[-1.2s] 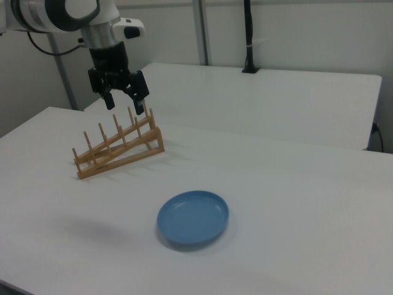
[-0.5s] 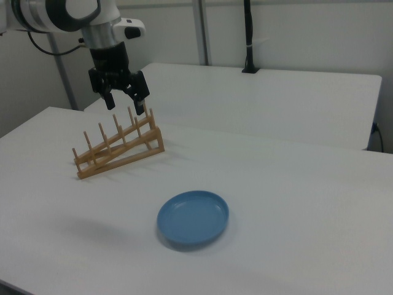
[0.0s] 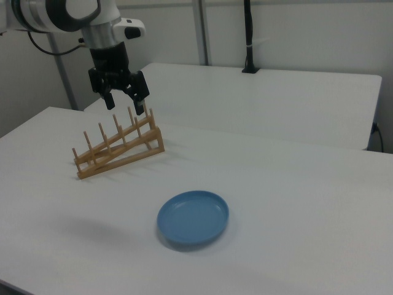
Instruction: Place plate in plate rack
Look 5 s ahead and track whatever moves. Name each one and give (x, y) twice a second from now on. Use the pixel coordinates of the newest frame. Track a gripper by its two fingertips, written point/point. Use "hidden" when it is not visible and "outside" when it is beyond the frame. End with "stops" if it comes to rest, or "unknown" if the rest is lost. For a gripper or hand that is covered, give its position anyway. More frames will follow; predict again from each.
blue plate: (193, 218) (193, 218) (193, 218) (193, 218) (193, 218) (193, 218) (192, 218) (190, 204) (187, 183) (181, 156) (159, 111)
gripper: (140, 113)/(113, 109) (142, 115)/(113, 112) (163, 132)/(130, 131) (199, 176)/(167, 173) (225, 216)/(194, 208) (232, 233)/(203, 221) (221, 237)/(207, 228) (215, 233)/(213, 231) (220, 210)/(219, 209) (210, 162)/(209, 161) (171, 92)/(170, 92)

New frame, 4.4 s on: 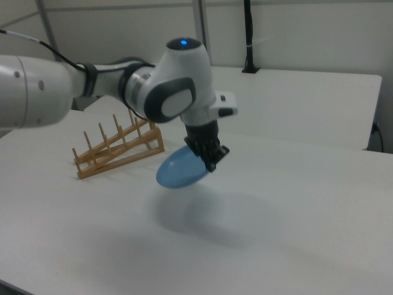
blue plate: (185, 165) (163, 120) (141, 76) (140, 77) (140, 78) (140, 84) (140, 92) (143, 104) stops
gripper: (214, 173)/(212, 172) (179, 106)/(178, 106) (162, 62)/(161, 62) (159, 58)/(158, 59) (148, 66)/(147, 67) (145, 71)/(144, 72) (146, 81)/(145, 81) (149, 82)/(140, 89) (140, 70)/(124, 70) (118, 90)/(109, 81) (90, 109)/(90, 94)

